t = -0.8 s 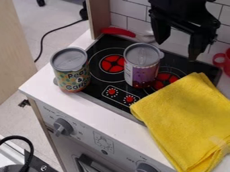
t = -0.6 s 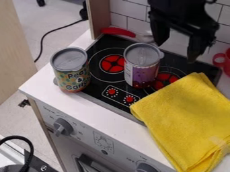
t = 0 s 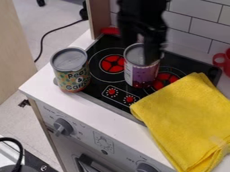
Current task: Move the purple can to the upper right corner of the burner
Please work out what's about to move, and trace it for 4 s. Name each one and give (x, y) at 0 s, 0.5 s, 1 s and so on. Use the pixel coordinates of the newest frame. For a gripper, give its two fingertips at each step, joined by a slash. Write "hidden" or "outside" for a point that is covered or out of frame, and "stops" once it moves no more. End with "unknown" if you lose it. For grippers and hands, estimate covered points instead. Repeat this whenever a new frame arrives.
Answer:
purple can: (142, 65) (142, 65) (143, 64) (146, 61) (162, 57) (180, 54) (195, 53) (206, 52) (209, 51)
red cup: (225, 62) (225, 62) (225, 62) (225, 62) (225, 62) (225, 62) (226, 61) (228, 59) (229, 58)
black robot gripper: (127, 47)/(149, 65) (104, 55)/(125, 75) (107, 63)/(126, 85) (117, 65)/(134, 90) (134, 58)/(150, 78) (154, 58)/(171, 76) (167, 58)/(186, 75) (177, 58)/(199, 75) (180, 57)/(203, 74)

